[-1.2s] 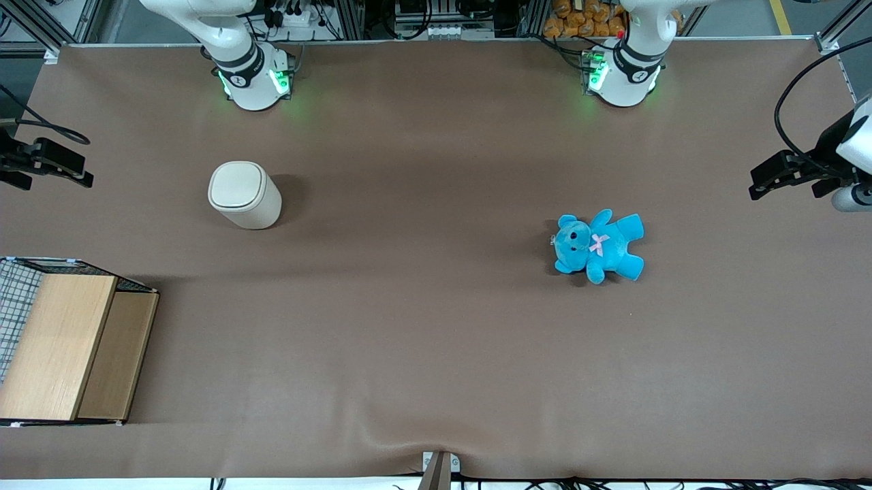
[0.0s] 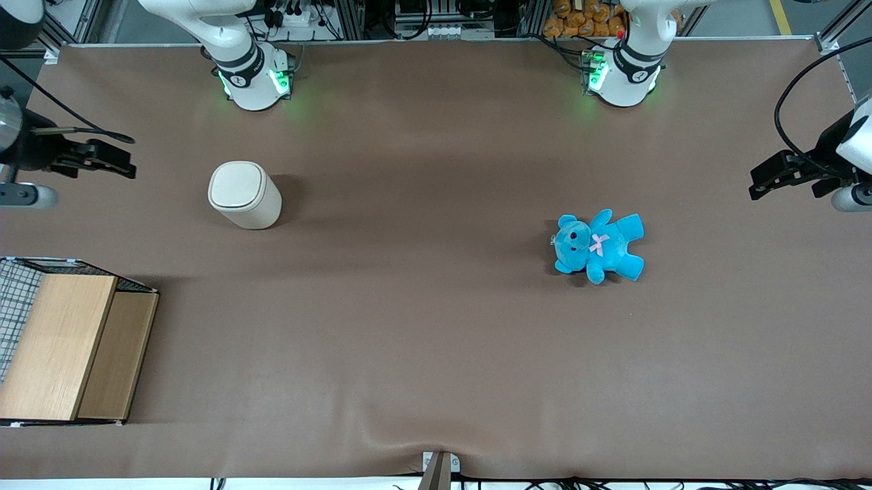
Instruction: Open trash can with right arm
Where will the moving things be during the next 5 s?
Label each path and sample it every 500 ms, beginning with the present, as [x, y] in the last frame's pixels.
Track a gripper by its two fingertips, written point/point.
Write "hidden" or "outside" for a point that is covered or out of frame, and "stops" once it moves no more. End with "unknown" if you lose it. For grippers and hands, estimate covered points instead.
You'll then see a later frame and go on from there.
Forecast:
left gripper: [135, 176]/[135, 169] [167, 182]/[167, 175] [182, 174]/[183, 168] [198, 173]/[200, 167] [204, 181]/[205, 176] [210, 185]/[211, 179] [213, 183]/[215, 178] [215, 180]/[216, 175] [216, 176]/[218, 172] [198, 170]/[199, 166] [174, 164]/[174, 158]

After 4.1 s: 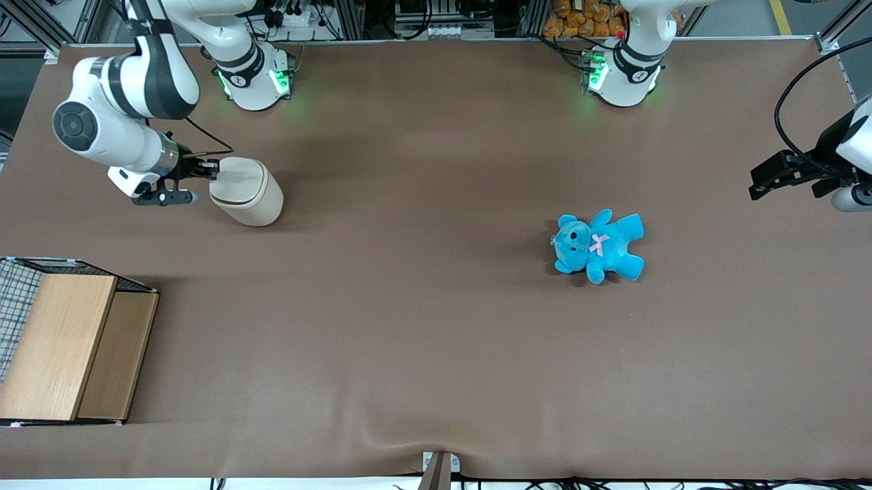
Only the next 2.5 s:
left gripper: [217, 176]/[218, 171] [192, 169]/[193, 164] [168, 162]/[168, 156] [138, 157]/[139, 150] [85, 159]/[87, 152] [76, 165]/[78, 158]

